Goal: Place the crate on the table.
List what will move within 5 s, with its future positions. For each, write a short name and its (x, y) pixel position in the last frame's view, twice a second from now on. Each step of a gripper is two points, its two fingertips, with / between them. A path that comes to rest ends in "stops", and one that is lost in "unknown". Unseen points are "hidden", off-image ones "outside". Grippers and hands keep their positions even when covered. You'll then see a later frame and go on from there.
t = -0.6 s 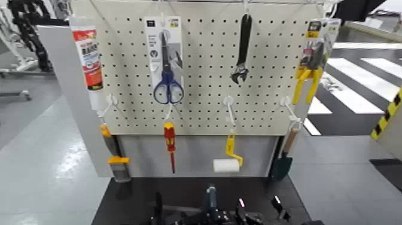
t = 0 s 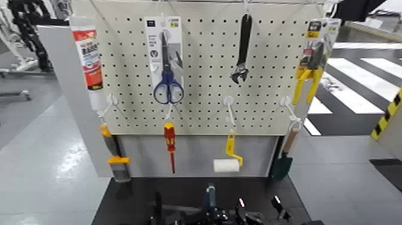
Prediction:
dark blue crate with handle: (210, 222) (201, 220) (193, 218) (190, 214) (188, 210) stops
left gripper: (223, 212)/(220, 220) (213, 205)/(211, 213) (204, 198)/(203, 207) (202, 192)/(201, 200) (200, 185)/(199, 193) (202, 185)/(200, 193) (202, 184)/(200, 192) (199, 181)/(199, 190) (197, 179)/(198, 188) (191, 175)/(193, 184) (185, 171)/(188, 180)

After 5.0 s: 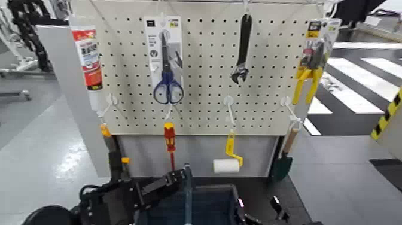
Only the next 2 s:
left gripper: (185, 171)/(188, 180) (165, 175)/(169, 184) (146, 178)/(150, 187) (124, 187)/(141, 191) (102, 198)/(136, 197)

